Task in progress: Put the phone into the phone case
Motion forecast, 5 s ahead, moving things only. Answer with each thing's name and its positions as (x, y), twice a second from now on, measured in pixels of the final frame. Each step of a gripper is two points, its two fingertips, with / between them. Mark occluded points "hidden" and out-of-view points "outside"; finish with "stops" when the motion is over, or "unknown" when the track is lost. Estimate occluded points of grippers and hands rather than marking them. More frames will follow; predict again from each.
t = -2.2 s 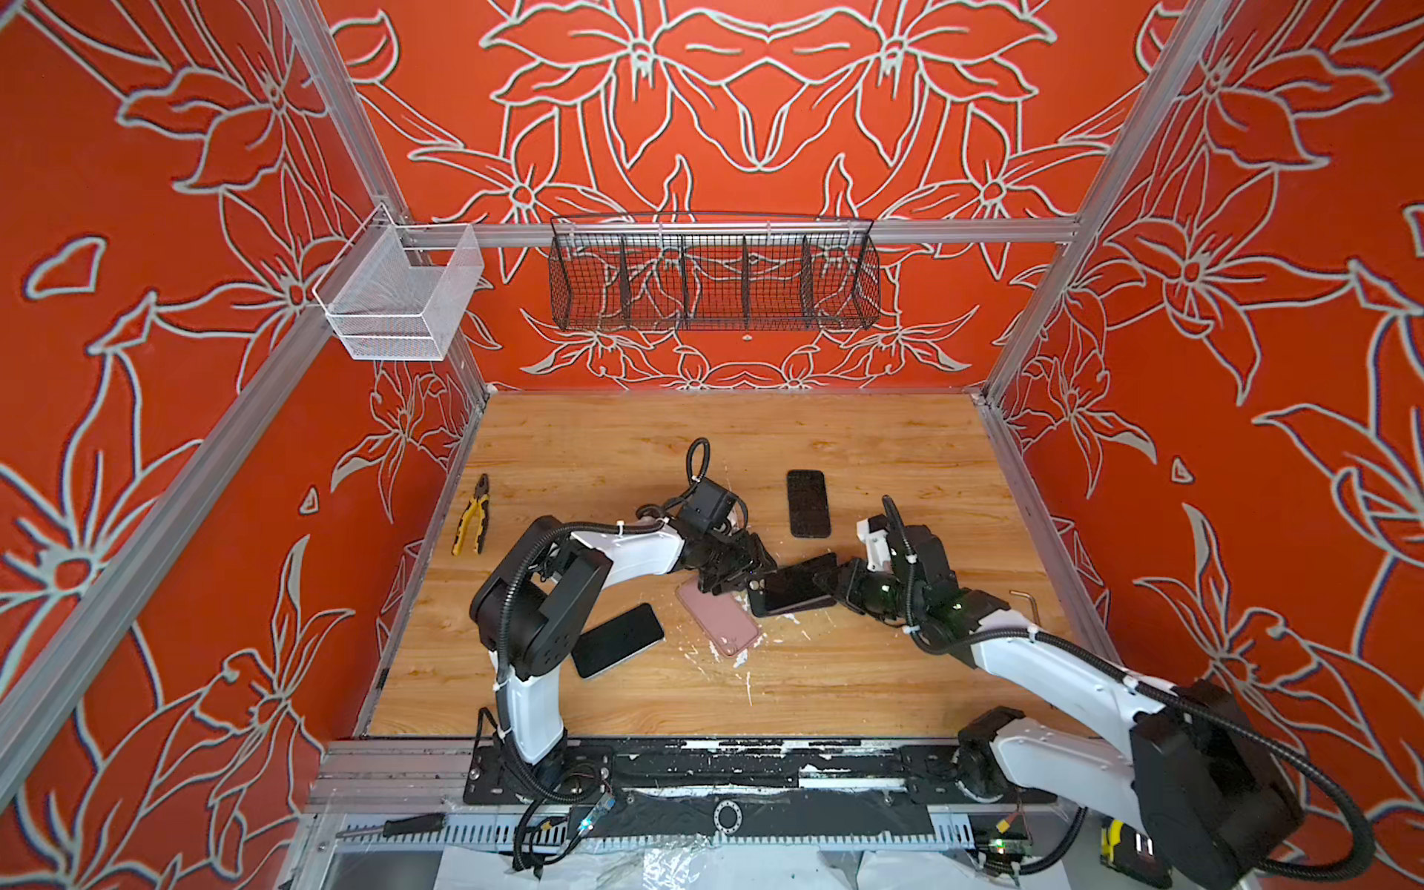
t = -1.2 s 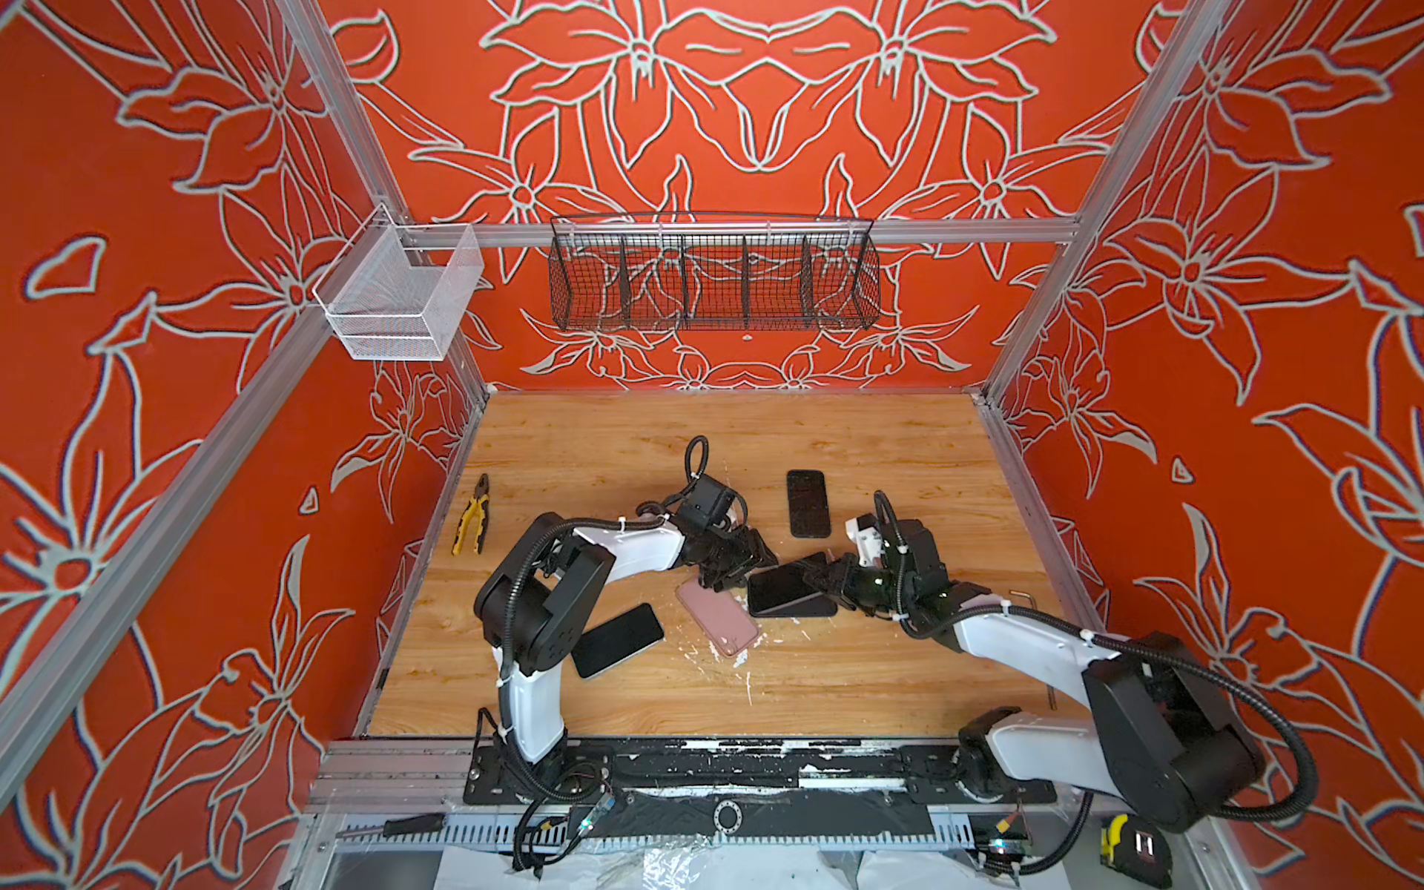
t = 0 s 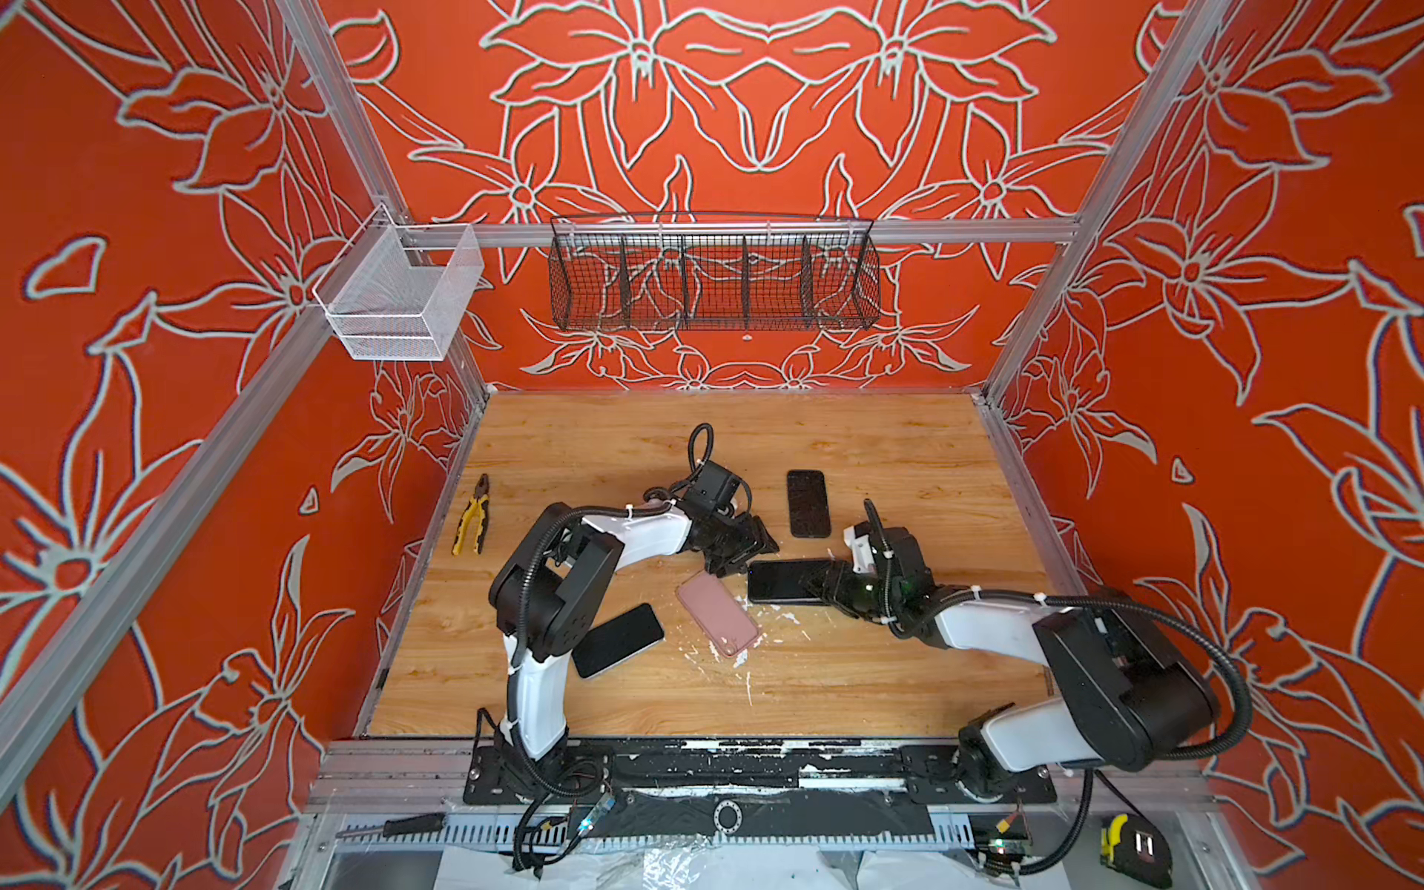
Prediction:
robot's left gripper: (750, 567)/(778, 550) (757, 565)/(784, 548) (757, 567)/(784, 550) (754, 586)/(782, 569) (756, 586)/(784, 569) (759, 585)/(786, 567) (758, 589)/(788, 570) (762, 588)/(795, 566) (771, 583)/(801, 560) (776, 577)/(799, 557) (784, 570)/(803, 554)
robot's right gripper: (805, 582)/(820, 591) (823, 588)/(850, 599) (841, 585)/(876, 594) (833, 600)/(871, 603) (822, 598)/(861, 597) (821, 597)/(861, 596) (834, 576)/(874, 582) (826, 594)/(863, 602) (820, 583)/(854, 593) (814, 572)/(846, 582) (808, 568)/(838, 579)

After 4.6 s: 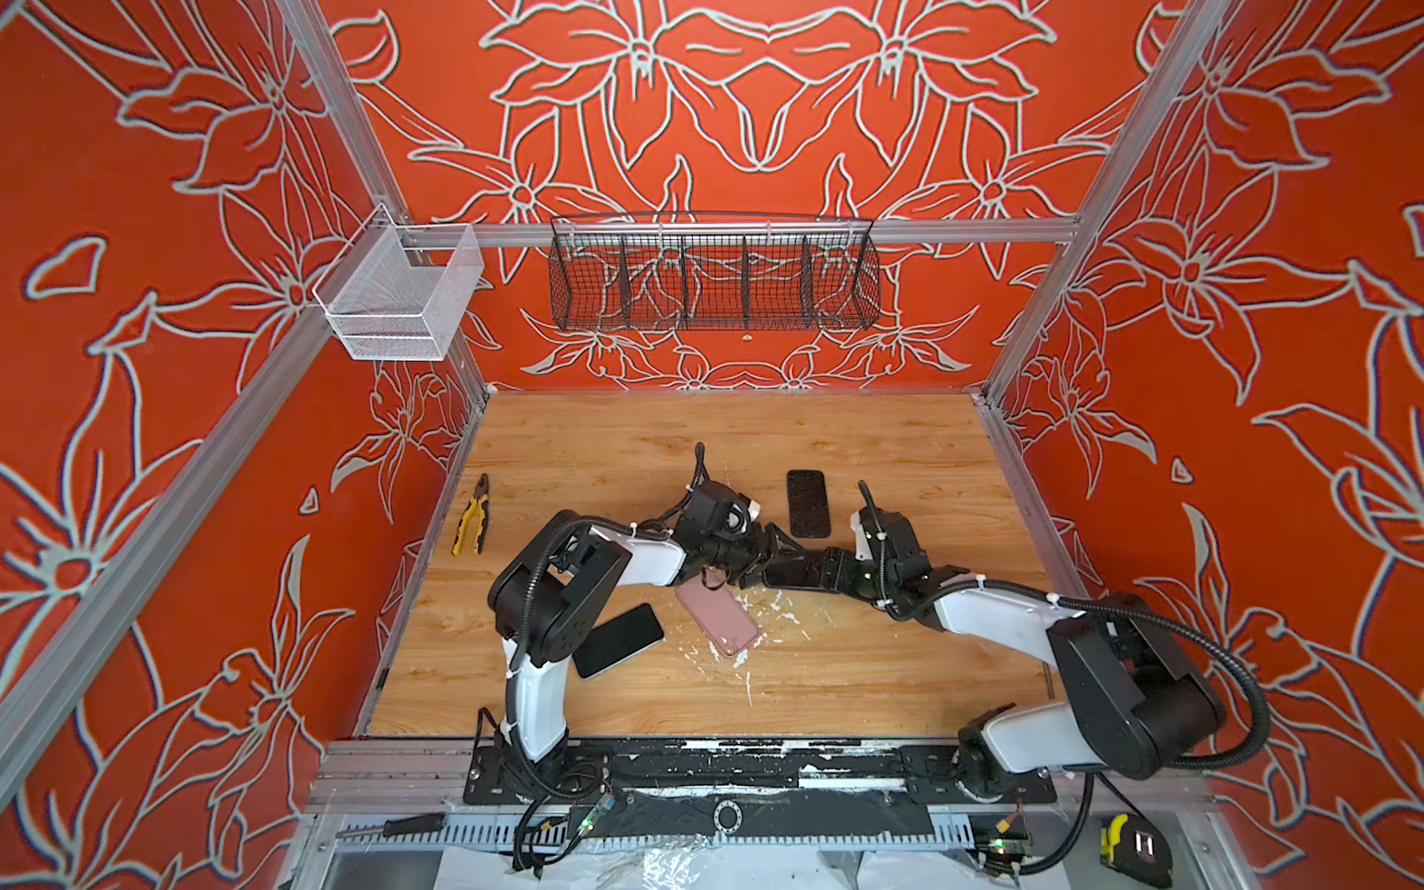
black phone: (803, 570) (801, 568) (799, 566) (800, 564) (798, 547) (802, 516) (818, 502) stops
robot's left gripper: (781, 574)/(804, 555) (785, 570)/(802, 555) (784, 572)/(792, 565) (785, 574)/(790, 569) (788, 562)/(791, 560) (794, 509)/(797, 508) (804, 509)/(805, 507) stops
robot's right gripper: (811, 570)/(842, 580) (807, 568)/(838, 579) (809, 567)/(834, 577) (809, 567)/(831, 577) (818, 575)/(846, 586) (861, 510)/(881, 524) (852, 496)/(855, 507) (851, 483)/(850, 486) (855, 480)/(853, 487) (863, 478)/(861, 482) (865, 479)/(864, 482)

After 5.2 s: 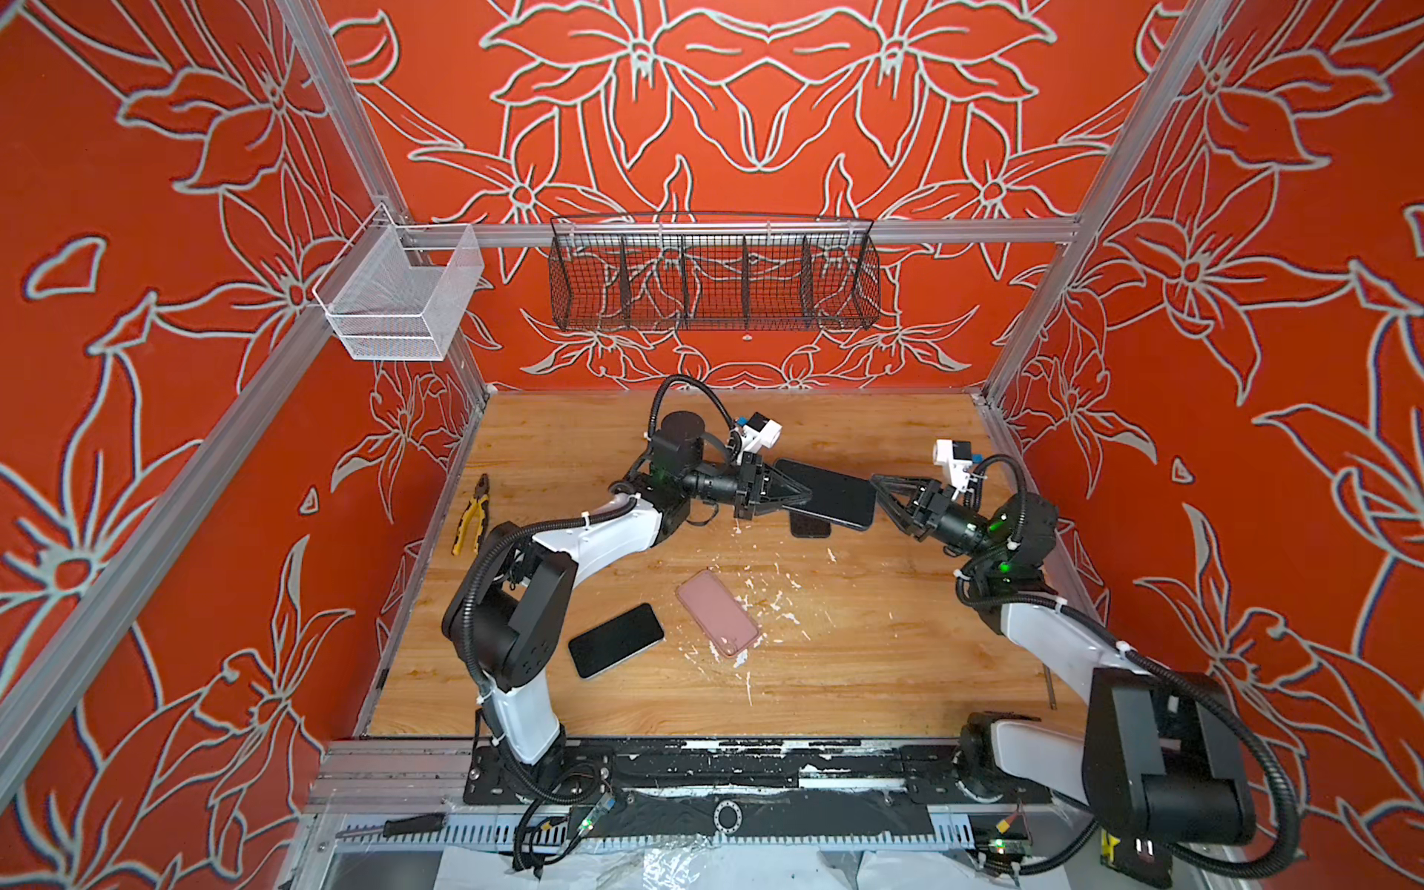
black phone: (825, 494) (828, 483) (837, 469) stops
robot's left gripper: (807, 499)/(808, 497) (810, 490)/(811, 488) (818, 475)/(819, 474) (807, 466)/(808, 464) (819, 466)/(820, 463) (821, 465)/(822, 463) (820, 469)/(821, 467) (820, 469)/(821, 467) (819, 469)/(820, 467) (814, 479)/(820, 473) (818, 464)/(819, 462)

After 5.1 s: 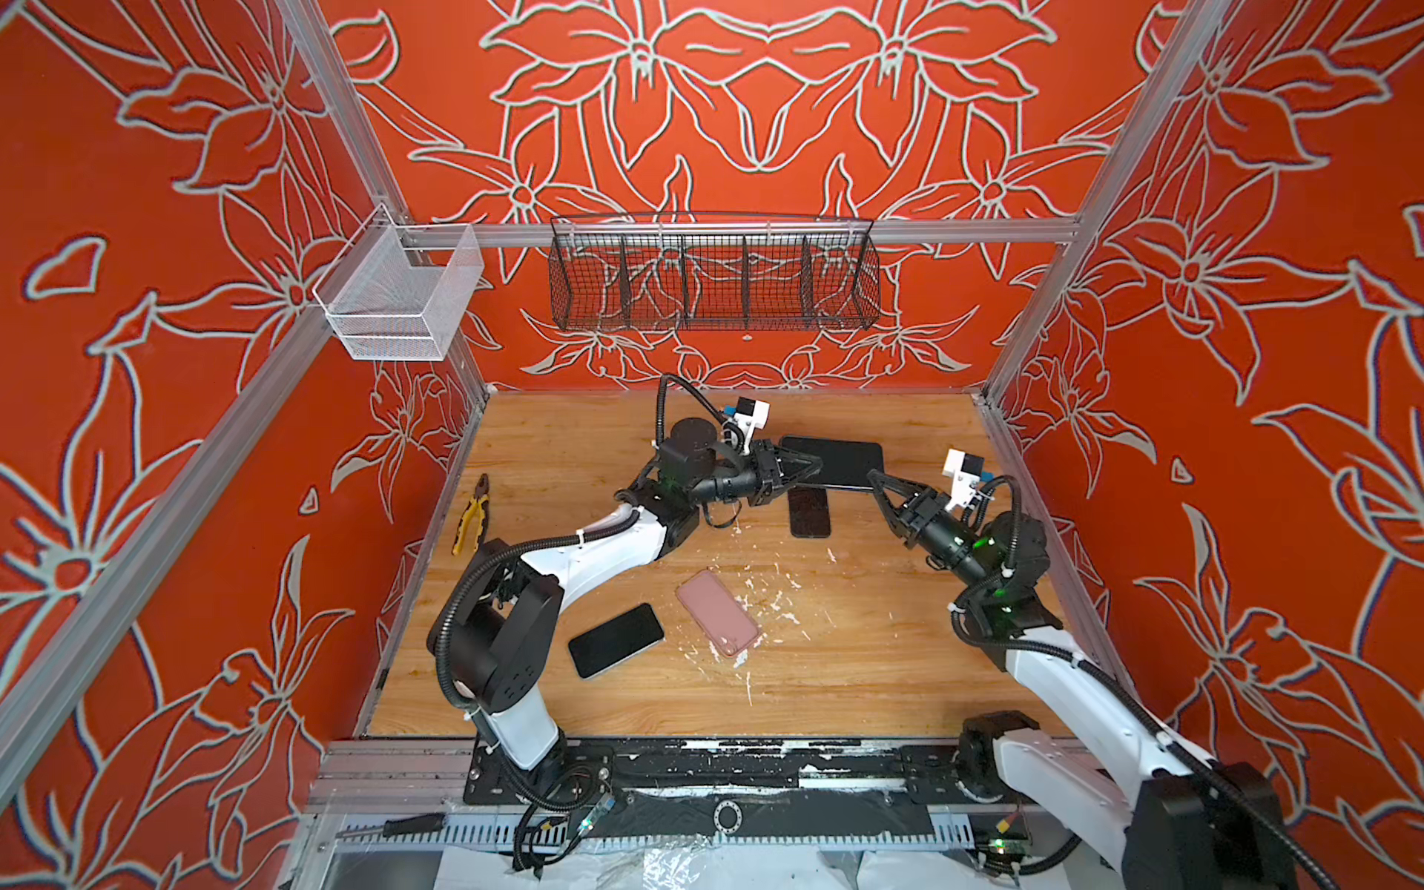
robot's right gripper: (869, 477)/(869, 481) (878, 483)/(879, 493) (874, 477)/(872, 481) (883, 460)/(880, 463) (858, 458)/(853, 460) (841, 475)/(839, 475) (848, 469)/(847, 469) (857, 456)/(857, 457) (861, 453)/(860, 455) (859, 461)/(859, 468) (869, 468)/(864, 469)

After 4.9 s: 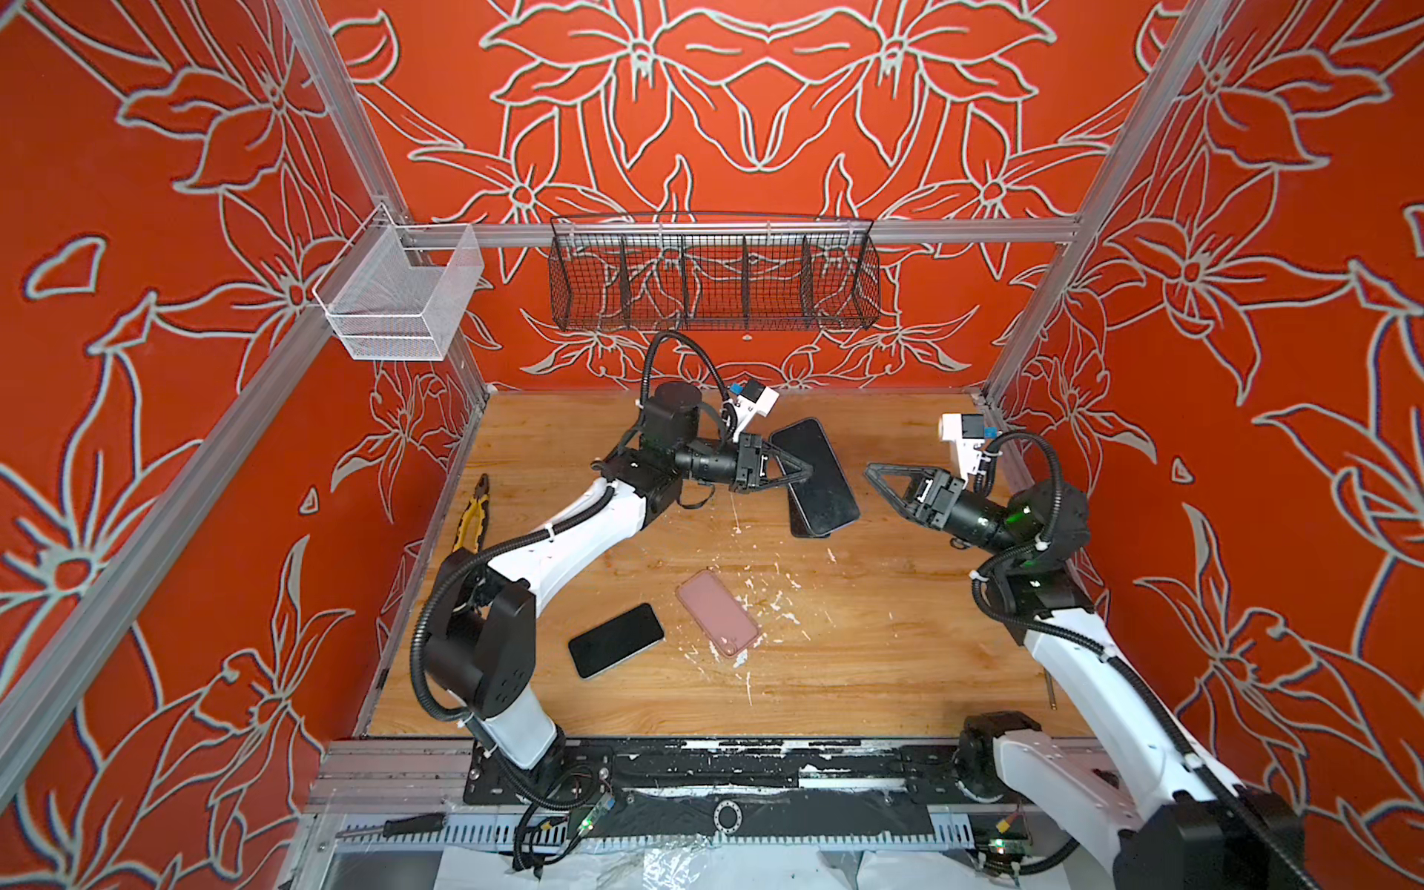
robot's right gripper: (869, 467)/(866, 470) (857, 485)/(851, 486) (841, 496)/(838, 495) (843, 496)/(842, 496) (841, 483)/(840, 483) (841, 476)/(841, 476) (850, 483)/(851, 488) (845, 486)/(842, 488) (848, 495)/(844, 496) stops

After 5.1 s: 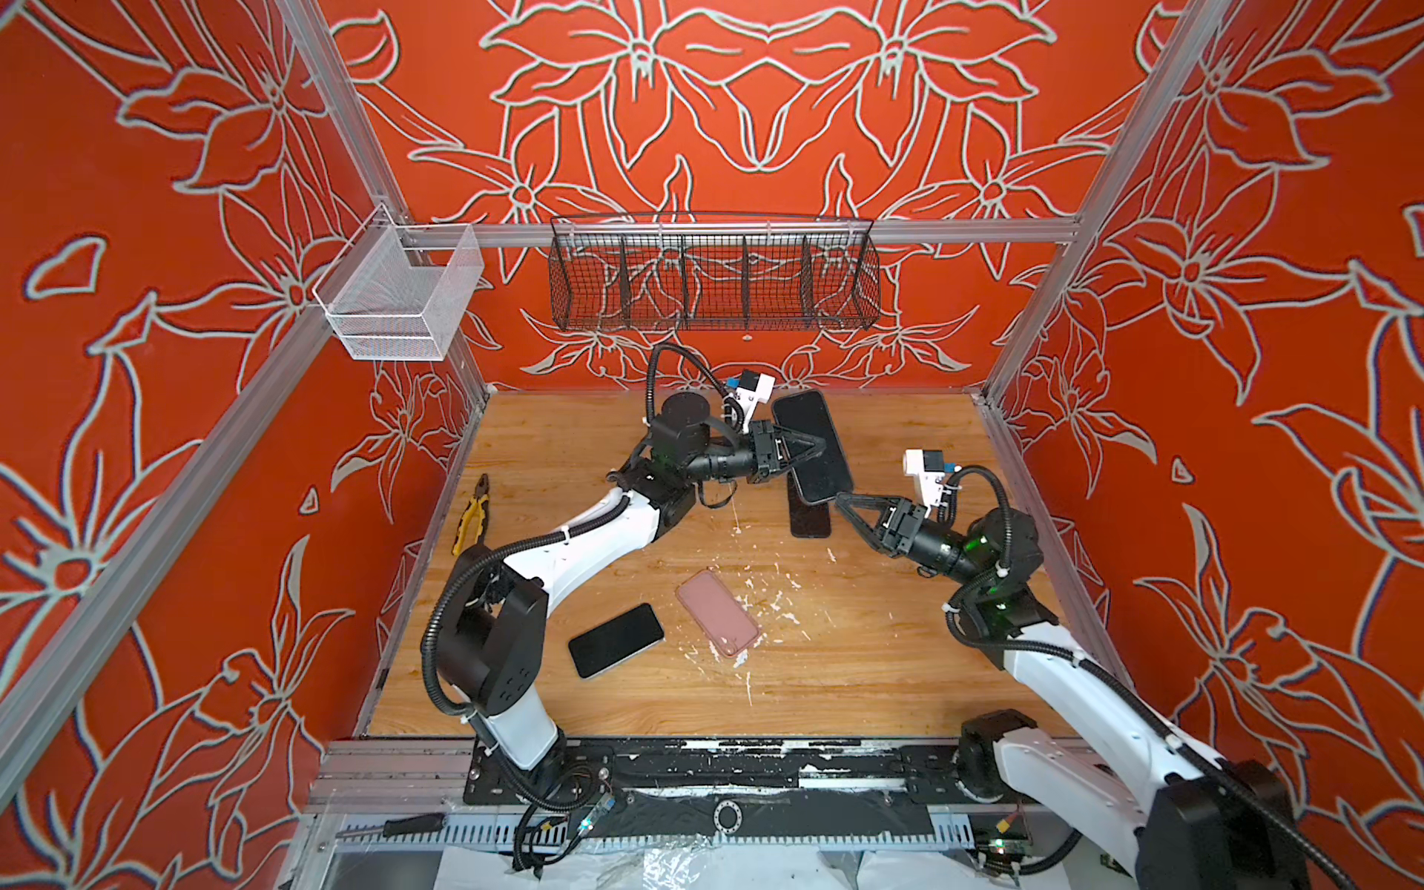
robot's left gripper: (822, 448)/(824, 446) (824, 447)/(826, 446) (818, 439)/(820, 437) (817, 436)/(819, 434) (788, 438)/(798, 432) (785, 431)/(790, 430) (777, 445)/(779, 444) (748, 441)/(750, 439) (776, 433)/(778, 430) (793, 433)/(795, 431) (803, 430)/(804, 427)
robot's right gripper: (838, 498)/(837, 503) (820, 491)/(818, 496) (815, 486)/(814, 488) (815, 483)/(814, 484) (811, 490)/(811, 491) (811, 513)/(812, 513) (823, 501)/(825, 503) (846, 481)/(845, 493) (819, 474)/(814, 488) (823, 457)/(820, 464) (828, 445)/(827, 448)

